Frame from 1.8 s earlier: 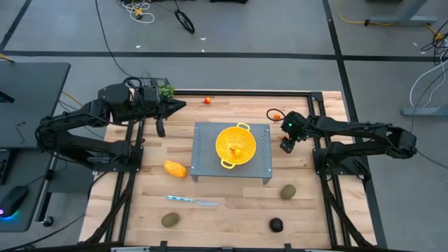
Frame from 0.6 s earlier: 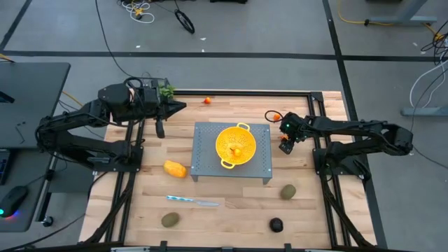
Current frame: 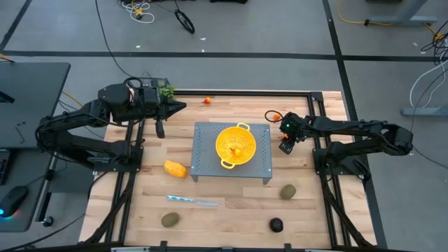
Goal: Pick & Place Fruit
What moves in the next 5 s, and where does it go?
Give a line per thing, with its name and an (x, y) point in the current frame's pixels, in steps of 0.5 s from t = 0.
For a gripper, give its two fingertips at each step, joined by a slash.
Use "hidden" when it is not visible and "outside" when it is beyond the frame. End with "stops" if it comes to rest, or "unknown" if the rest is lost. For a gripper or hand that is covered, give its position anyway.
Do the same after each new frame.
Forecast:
small red-orange fruit: (284, 139) (284, 139) (284, 137) (283, 135) (283, 130) (281, 124) (279, 118) (277, 111) (277, 103) (274, 103) (268, 110)
robot's right gripper: (283, 141)/(287, 135) (283, 140)/(286, 136) (283, 139)/(286, 134) (283, 137)/(286, 133) (281, 132)/(285, 128) (281, 129)/(284, 125) (277, 122)/(280, 118) (276, 113)/(279, 108) (276, 103)/(280, 98) (273, 107)/(276, 102) (267, 114)/(269, 109)

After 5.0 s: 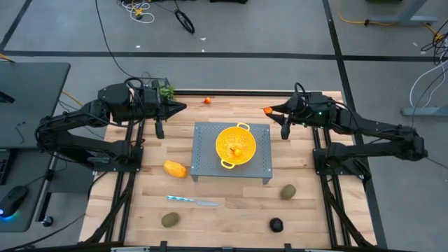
small red-orange fruit: (268, 110) (265, 116) (258, 115) (250, 116) (242, 124) (240, 127) (238, 130) (237, 132) (237, 132) (237, 140) (234, 145)
robot's right gripper: (267, 114)/(269, 109) (264, 120)/(266, 113) (258, 118)/(260, 112) (249, 118)/(250, 112) (242, 131)/(242, 124) (242, 135)/(242, 129) (240, 134)/(240, 128) (236, 136)/(237, 130) (236, 136)/(237, 129) (236, 136)/(237, 127) (238, 133)/(239, 124)

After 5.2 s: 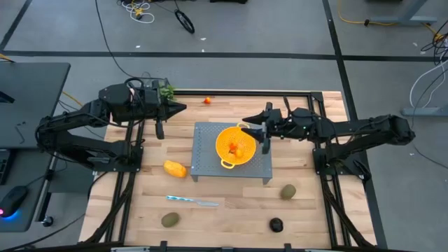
robot's left gripper: (186, 106)/(186, 106) (186, 106)/(186, 107) (186, 106)/(186, 107) (186, 106)/(186, 107) (186, 106)/(186, 107) (186, 106)/(186, 107) (183, 125)/(183, 125) (185, 122)/(185, 122) (193, 113)/(193, 113) (194, 105)/(194, 106) (192, 90)/(192, 90)
robot's right gripper: (242, 128)/(243, 119) (251, 123)/(253, 115) (252, 122)/(252, 117) (252, 122)/(252, 119) (252, 115)/(253, 115) stops

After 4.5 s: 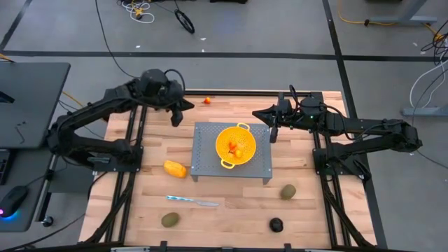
robot's left gripper: (194, 105)/(194, 106) (192, 90)/(192, 90) (202, 80)/(202, 81) (205, 78)/(205, 78) (205, 78)/(205, 78) (205, 78)/(205, 78) (209, 82)/(209, 82) (211, 86)/(211, 86) (209, 83)/(211, 86) (208, 82)/(214, 92) (206, 87)/(209, 98)
robot's right gripper: (253, 113)/(253, 113) (253, 113)/(253, 113) (253, 113)/(253, 113) (252, 115)/(252, 115) (263, 105)/(263, 104) (272, 103)/(272, 102) stops

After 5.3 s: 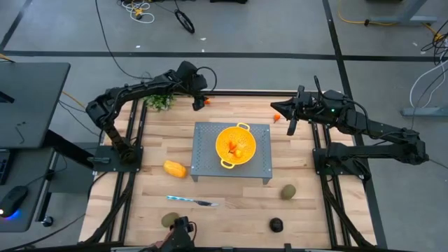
small yellow-orange fruit: (207, 101) (207, 101) (207, 101) (207, 101) (207, 101) (207, 101) (207, 101) (207, 100) (206, 96) (205, 89) (205, 86)
robot's left gripper: (205, 87)/(208, 98) (206, 92)/(208, 102) (206, 93)/(209, 103) (208, 95)/(211, 104) (207, 97)/(209, 106) (207, 96)/(209, 104) (207, 97)/(209, 103) (207, 97)/(209, 102) (206, 94)/(208, 99) (205, 87)/(207, 92) (205, 85)/(207, 90)

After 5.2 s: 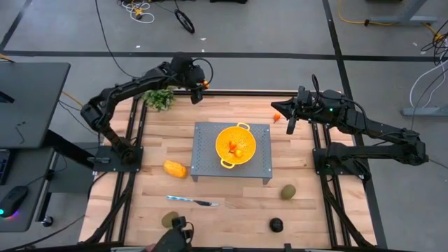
small yellow-orange fruit: (205, 85) (209, 89) (212, 94) (216, 99) (221, 111) (226, 126) (228, 130) (233, 138) (233, 138) (231, 146) (230, 152)
robot's left gripper: (206, 83)/(207, 88) (206, 80)/(208, 86) (213, 90)/(214, 96) (217, 97)/(217, 103) (224, 109)/(224, 116) (228, 124)/(228, 131) (230, 129)/(230, 137) (235, 135)/(235, 142) (235, 136)/(235, 143) (234, 133)/(234, 146) (230, 130)/(230, 141)

